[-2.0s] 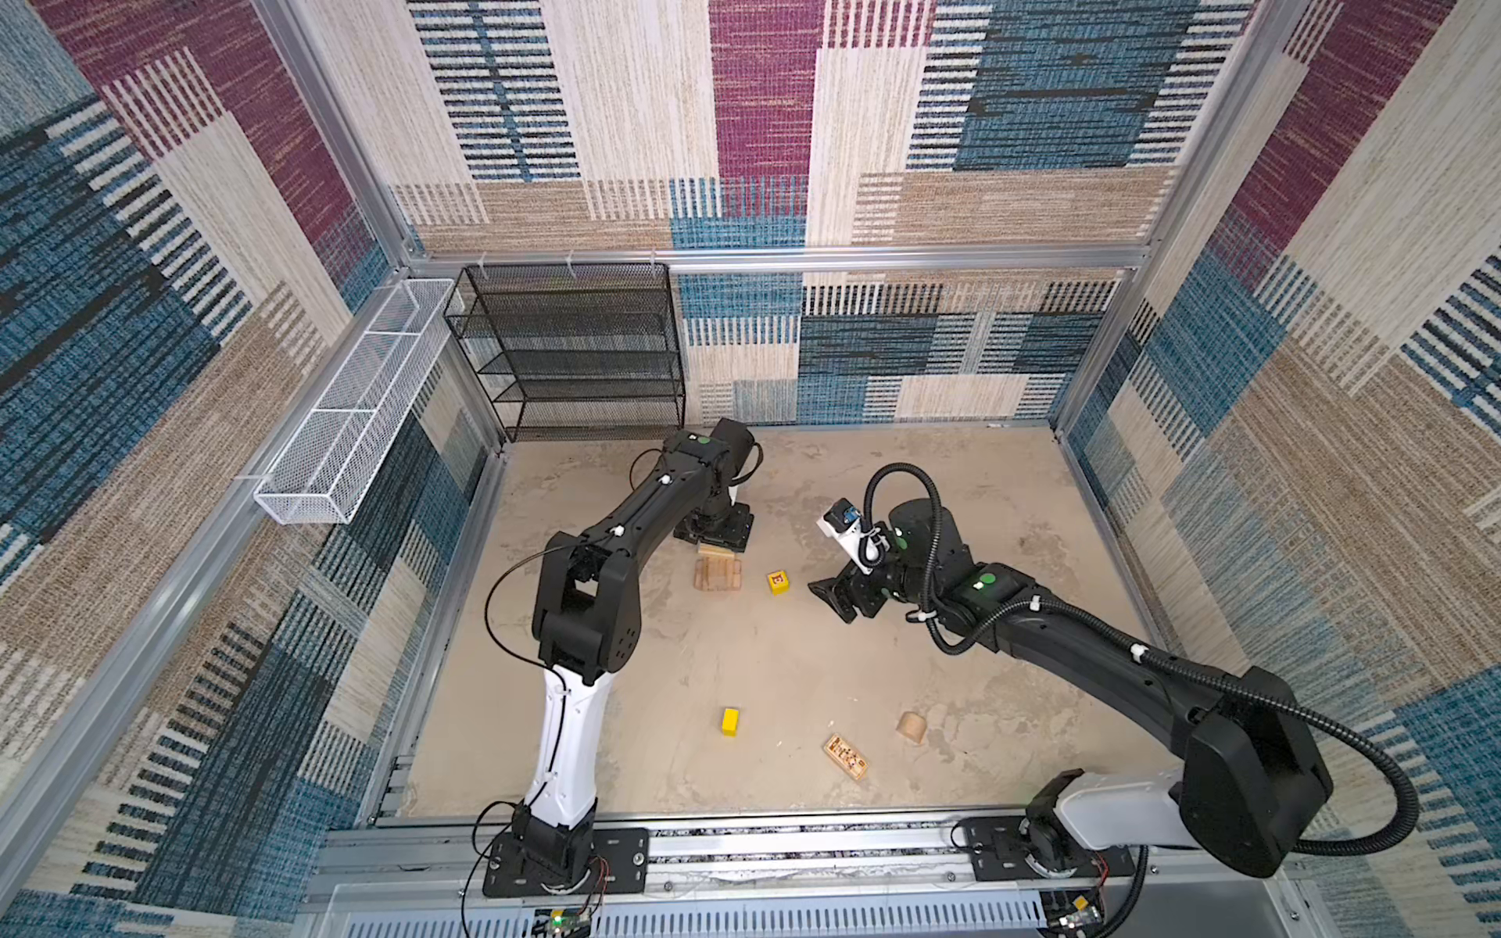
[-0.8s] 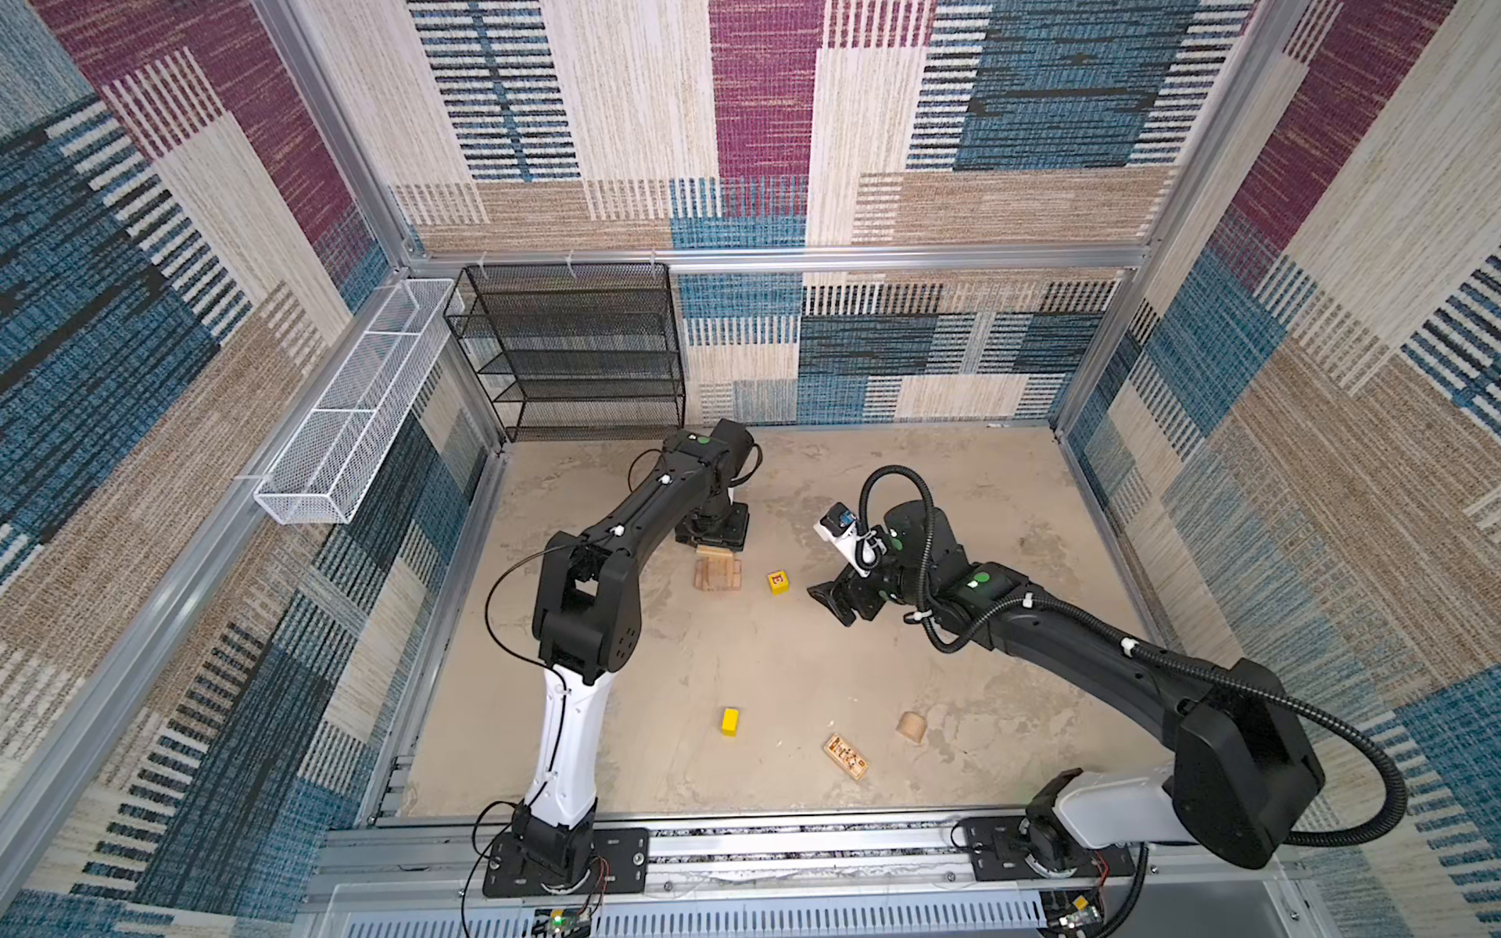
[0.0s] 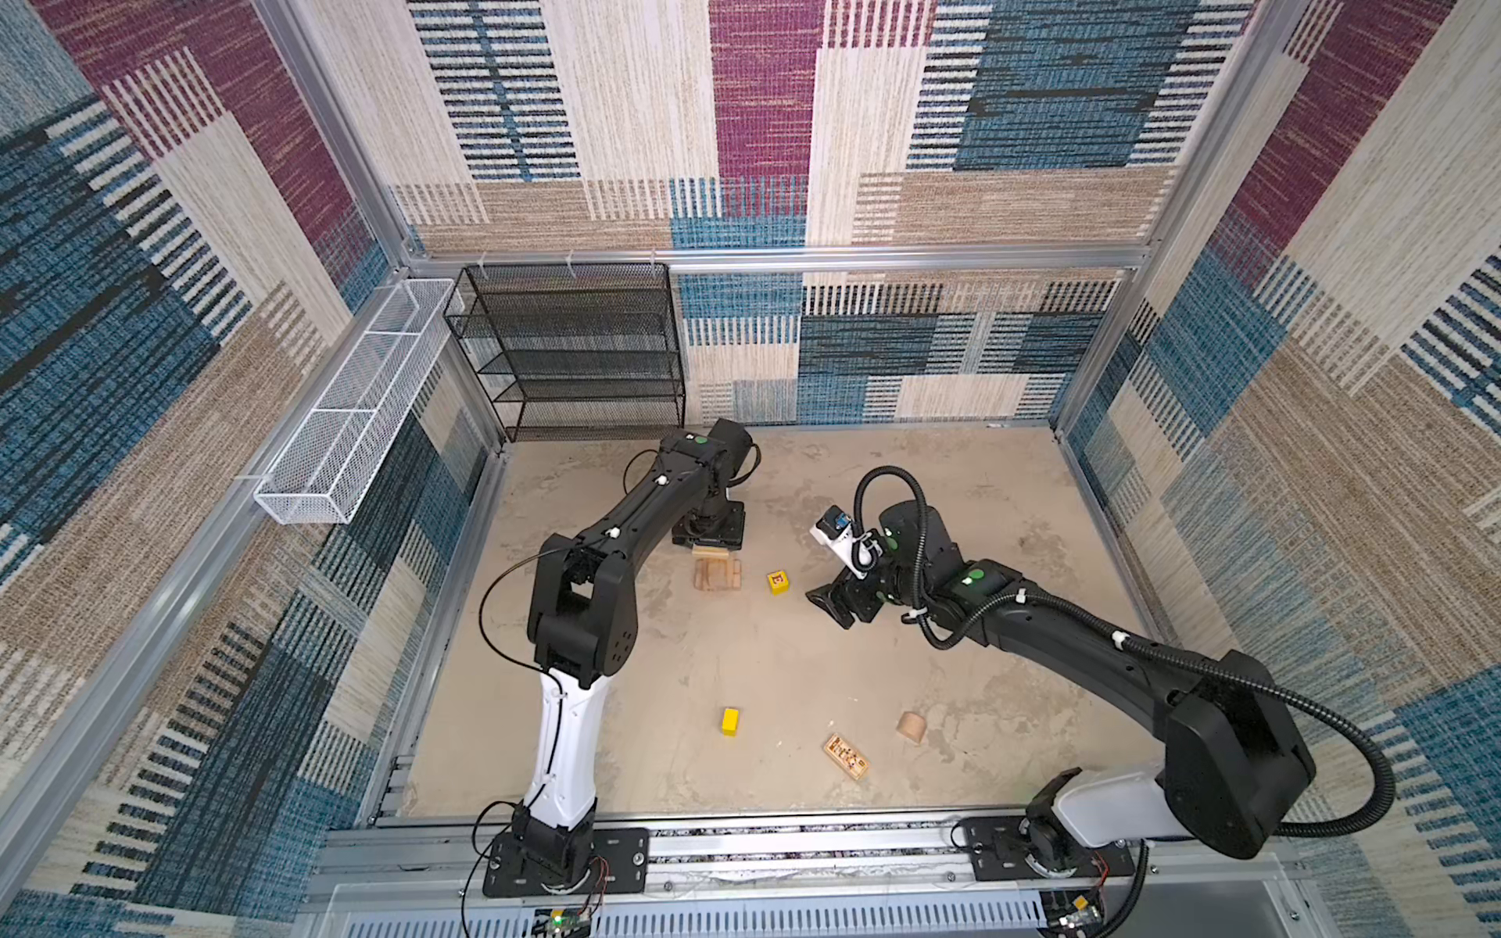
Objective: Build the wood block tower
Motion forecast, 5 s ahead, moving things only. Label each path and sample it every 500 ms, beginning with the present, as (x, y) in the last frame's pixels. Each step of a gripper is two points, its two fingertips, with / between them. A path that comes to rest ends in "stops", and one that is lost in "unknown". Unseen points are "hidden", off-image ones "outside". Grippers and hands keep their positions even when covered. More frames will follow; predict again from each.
wood block with small print: hidden hidden (589, 546) (589, 546) (589, 546) (589, 546) (589, 546) (588, 546) (613, 539) (671, 536) (708, 544)
robot's left gripper: (695, 546)/(730, 548) (699, 545)/(734, 546) (682, 517)/(721, 517) (561, 545)/(615, 530) (560, 549)/(608, 531) (566, 549)/(606, 535) (568, 550)/(603, 538) (573, 550)/(602, 540) (585, 539)/(617, 529) (672, 530)/(705, 525) (704, 542)/(738, 540)

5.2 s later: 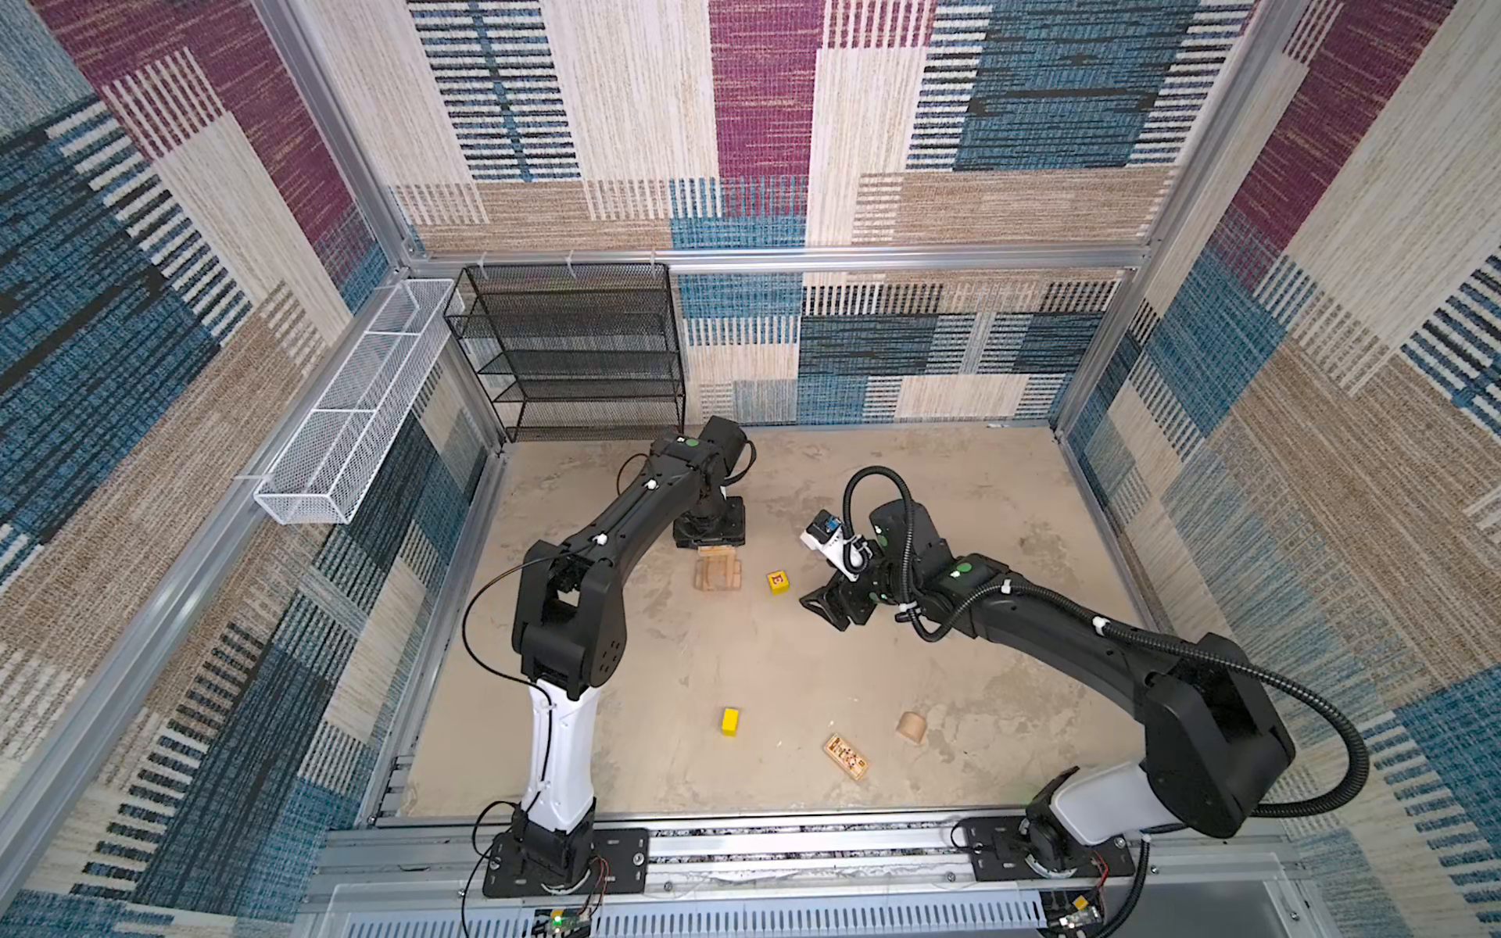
robot's left gripper: (701, 545)/(735, 543) (701, 547)/(735, 545) (702, 547)/(735, 546) (701, 547)/(734, 547) (699, 548)/(736, 548) (699, 548)/(740, 547) (695, 529)/(741, 527) (689, 488)/(742, 499) (665, 551)/(717, 579) (634, 563)/(691, 594) (629, 559)/(685, 588)
robot's right gripper: (802, 602)/(828, 564) (803, 603)/(828, 566) (802, 604)/(828, 566) (802, 604)/(828, 566) (802, 605)/(828, 567) (802, 605)/(828, 567) (803, 601)/(829, 563) (818, 591)/(849, 561) (833, 718)/(866, 698) (839, 773)/(871, 748) (837, 786)/(859, 766)

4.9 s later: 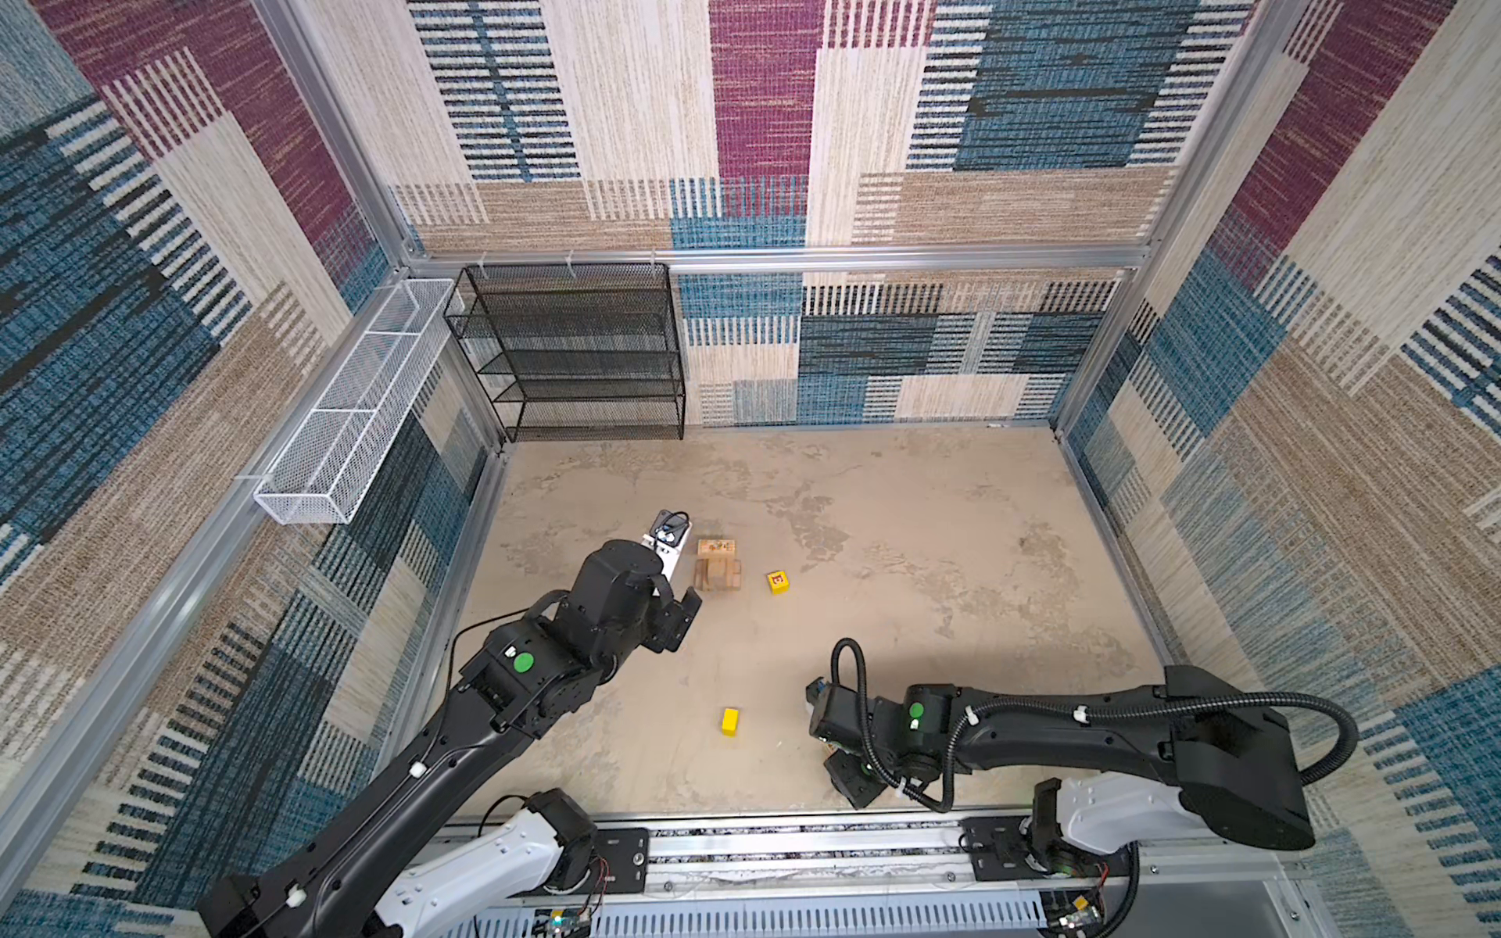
wood block with dotted pattern: hidden hidden (788, 652) (791, 649) (798, 681) (800, 687) (800, 687) hidden hidden hidden hidden
robot's left gripper: (631, 560)/(687, 589) (623, 550)/(682, 577) (676, 585)/(727, 602) (663, 602)/(715, 620) (667, 588)/(725, 622) (738, 624)/(770, 680) (775, 637)/(794, 694) (786, 635)/(807, 694) (792, 648)/(810, 702) (787, 654)/(804, 703) (786, 662)/(800, 704)
robot's right gripper: (836, 787)/(861, 765) (826, 765)/(838, 752) (797, 649)/(810, 636) (809, 707)/(823, 698) (786, 696)/(830, 676) (830, 626)/(881, 612) (844, 621)/(895, 605) (859, 622)/(915, 608) (871, 625)/(928, 613) stops

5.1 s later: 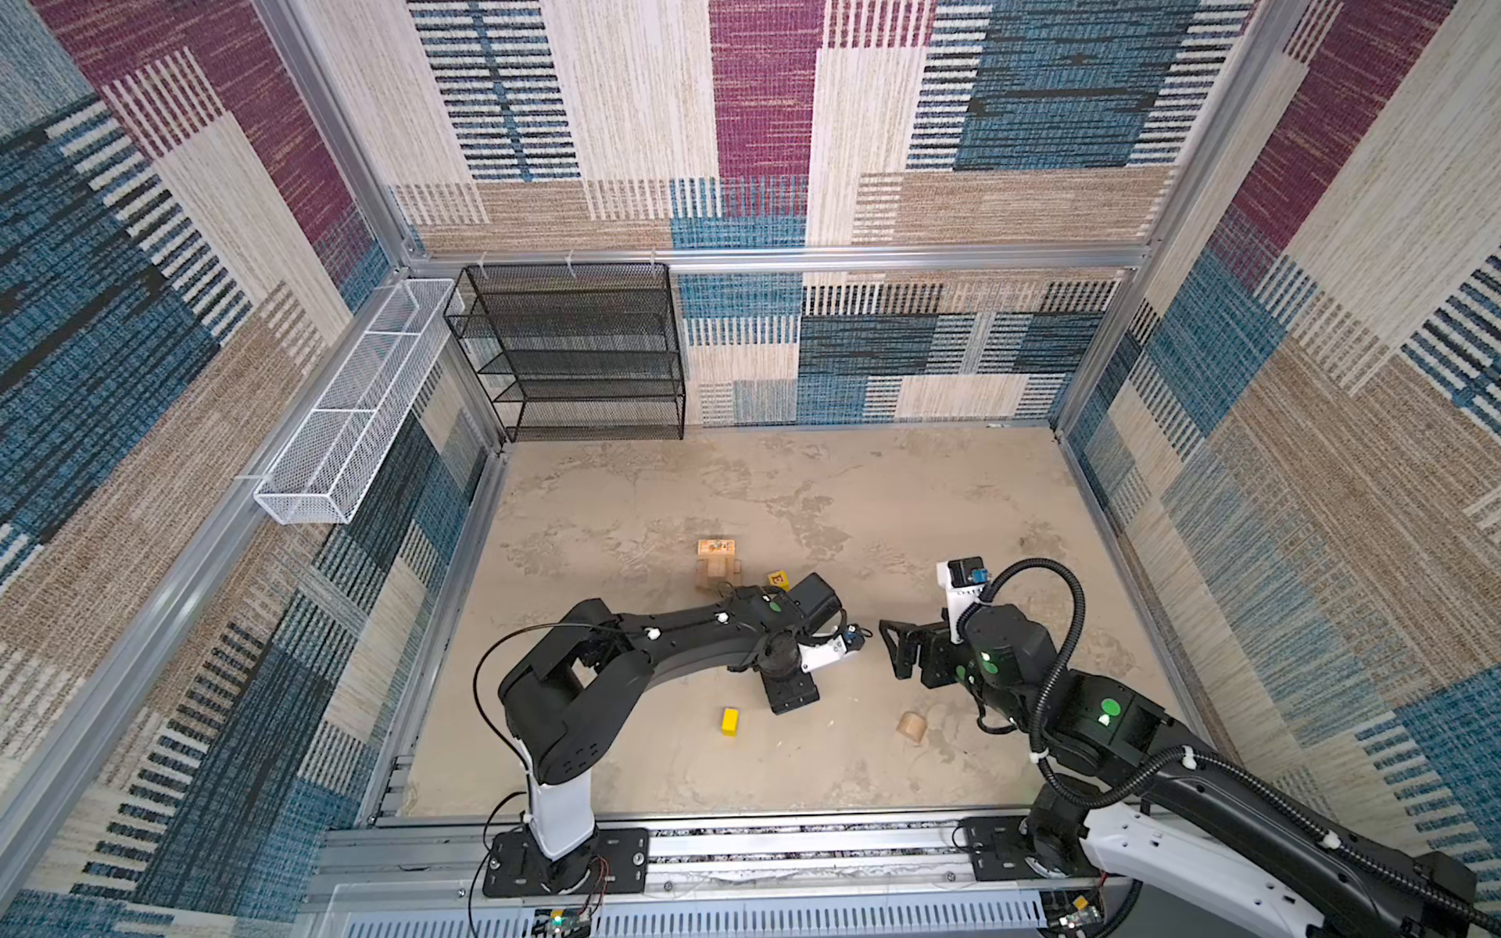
robot's left gripper: (786, 662)/(800, 704) (787, 660)/(802, 703) (790, 661)/(803, 699) (790, 662)/(802, 698) (790, 650)/(805, 686) (743, 575)/(773, 604) (681, 565)/(720, 571) (690, 565)/(728, 568) stops
robot's right gripper: (880, 626)/(940, 615) (880, 627)/(939, 615) (879, 628)/(938, 616) (879, 628)/(938, 616) (879, 628)/(939, 616) (847, 598)/(907, 580) (814, 583)/(871, 561) (828, 588)/(886, 567) (840, 590)/(899, 568) stops

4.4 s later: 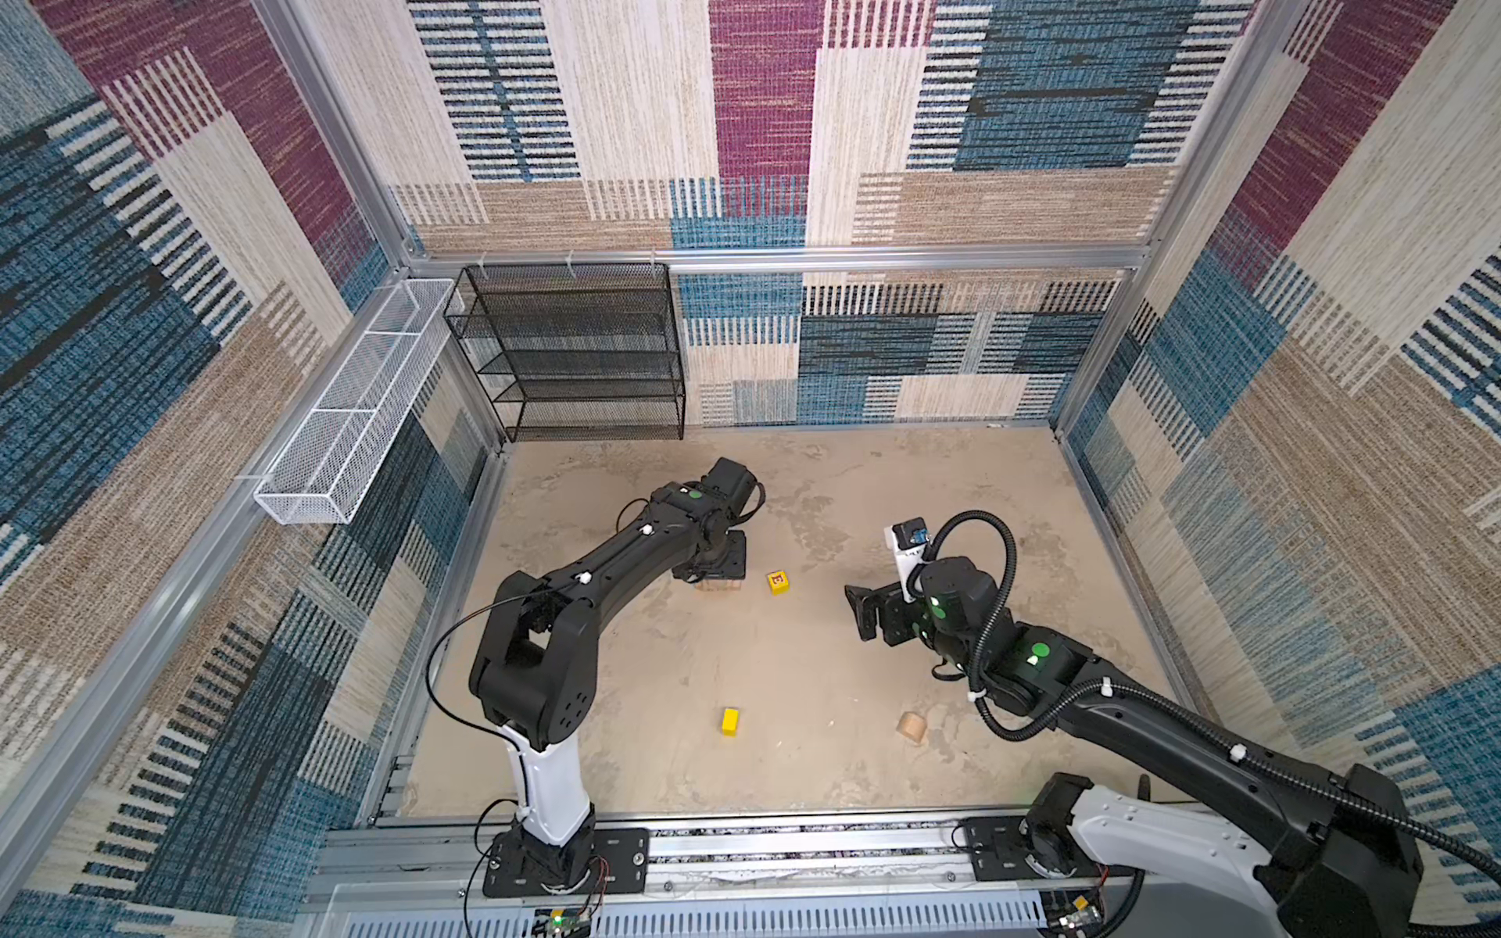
robot's left gripper: (695, 568)/(731, 567) (696, 570)/(732, 569) (698, 570)/(733, 569) (699, 567)/(734, 566) (696, 566)/(732, 565) (698, 565)/(733, 564) (700, 566)/(735, 565) (692, 566)/(742, 564) (691, 562)/(740, 560) (662, 521)/(693, 518) (663, 535)/(665, 535)
robot's right gripper: (847, 590)/(906, 569) (850, 590)/(909, 569) (853, 590)/(911, 568) (853, 591)/(911, 570) (853, 593)/(911, 571) (854, 594)/(912, 572) (857, 595)/(915, 573) (857, 597)/(914, 574) (856, 597)/(914, 575) (823, 586)/(856, 569) (768, 575)/(769, 575)

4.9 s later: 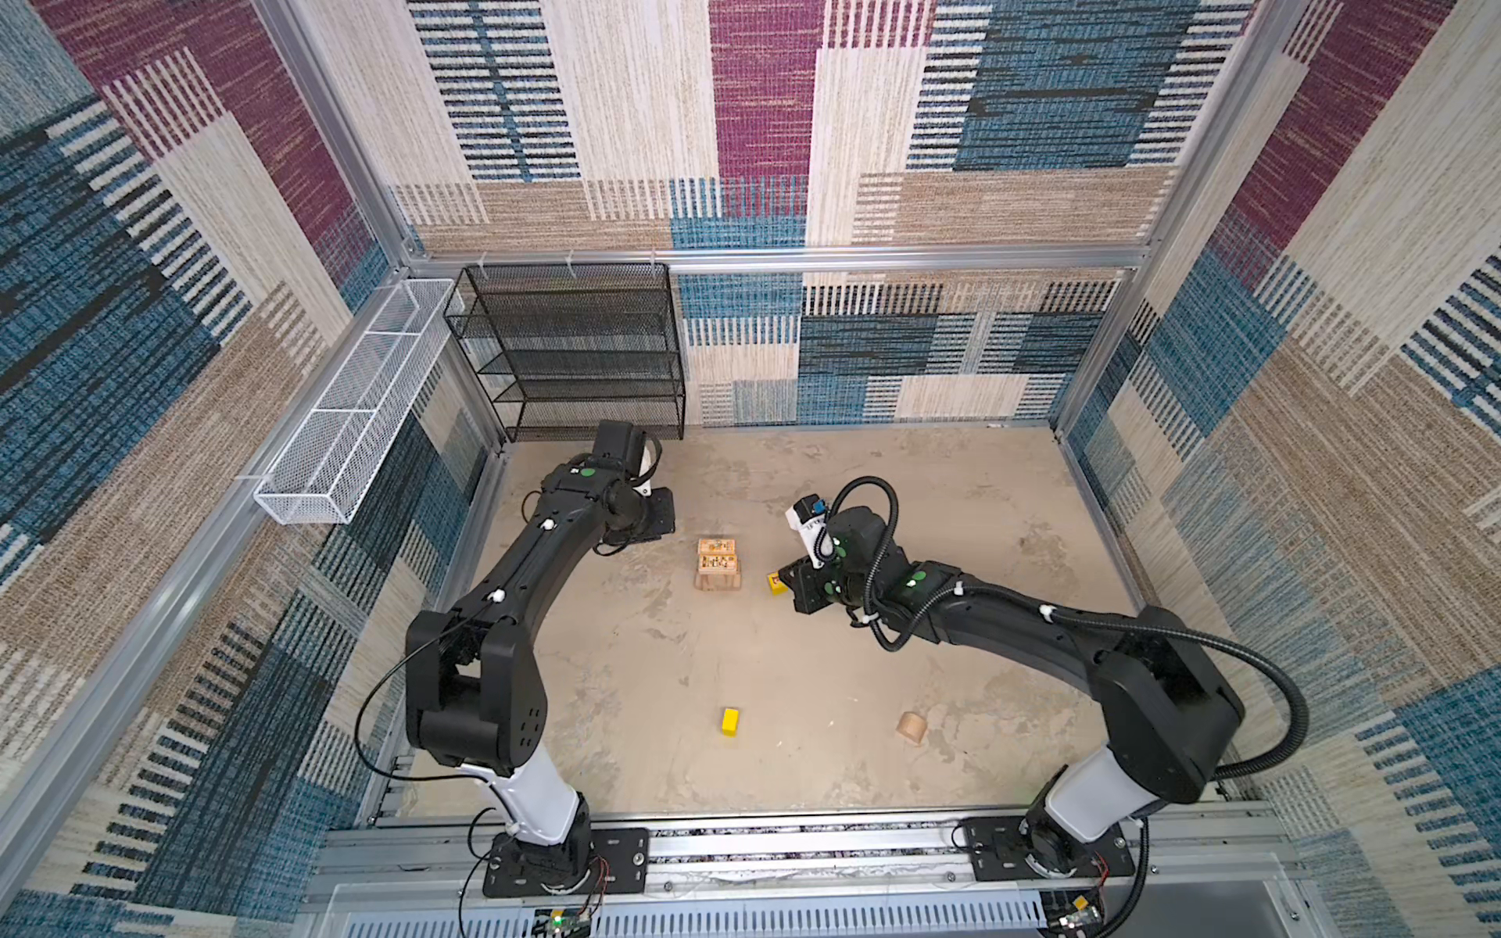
robot's left gripper: (661, 526)/(662, 526) (669, 546)/(670, 546) (672, 551)/(673, 551) (673, 550)/(674, 550) (672, 550)/(673, 549) (672, 549)/(673, 548) (660, 537)/(661, 537) (629, 514)/(647, 509) (630, 504)/(648, 502) (645, 501)/(660, 502) (644, 500)/(660, 500)
robot's right gripper: (779, 575)/(781, 575) (750, 576)/(751, 576) (741, 574)/(743, 574) (738, 571)/(739, 571) (738, 571)/(739, 571) (739, 570)/(740, 570) (746, 562)/(746, 562) (772, 574)/(797, 566) (818, 598)/(854, 590) (805, 577)/(837, 567) (780, 574)/(802, 566)

